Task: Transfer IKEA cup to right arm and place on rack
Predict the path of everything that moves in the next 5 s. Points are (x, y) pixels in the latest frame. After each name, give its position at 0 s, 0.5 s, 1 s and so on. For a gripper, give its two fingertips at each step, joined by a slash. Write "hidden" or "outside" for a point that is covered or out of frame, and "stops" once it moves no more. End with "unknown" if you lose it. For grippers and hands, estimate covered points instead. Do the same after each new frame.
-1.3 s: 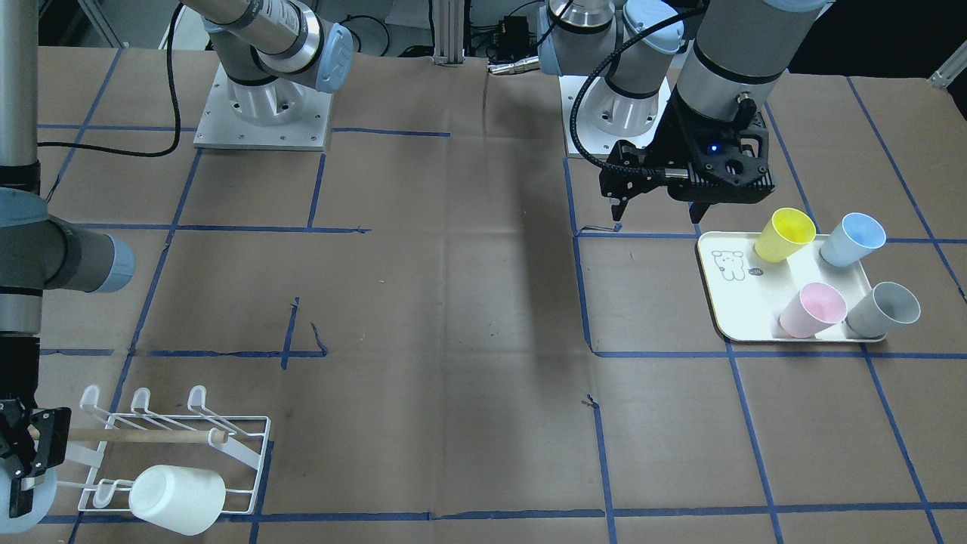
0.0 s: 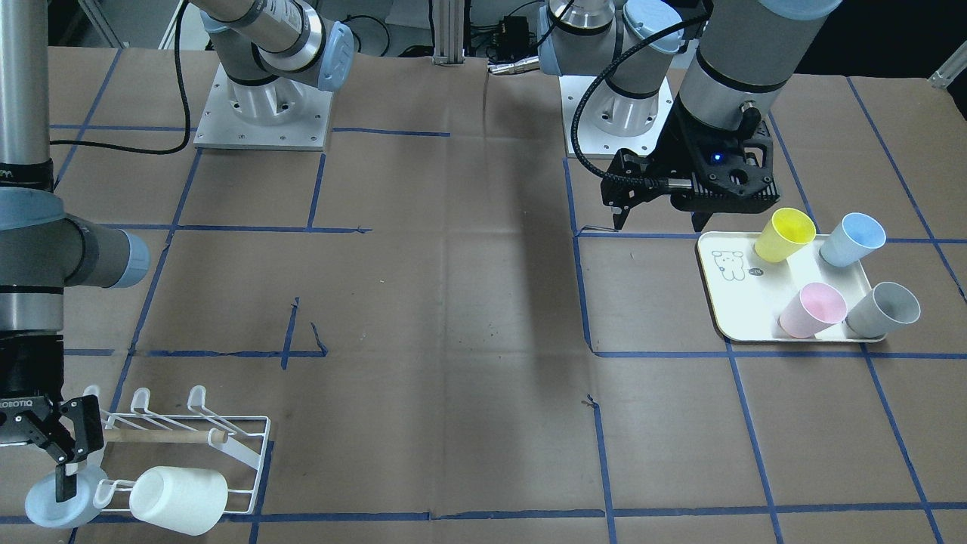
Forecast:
robot's right gripper: (63, 499)/outside (71, 459)/outside (77, 352)/outside (188, 241)/(106, 244) (295, 182)/(213, 185) (307, 176)/(228, 179) stops

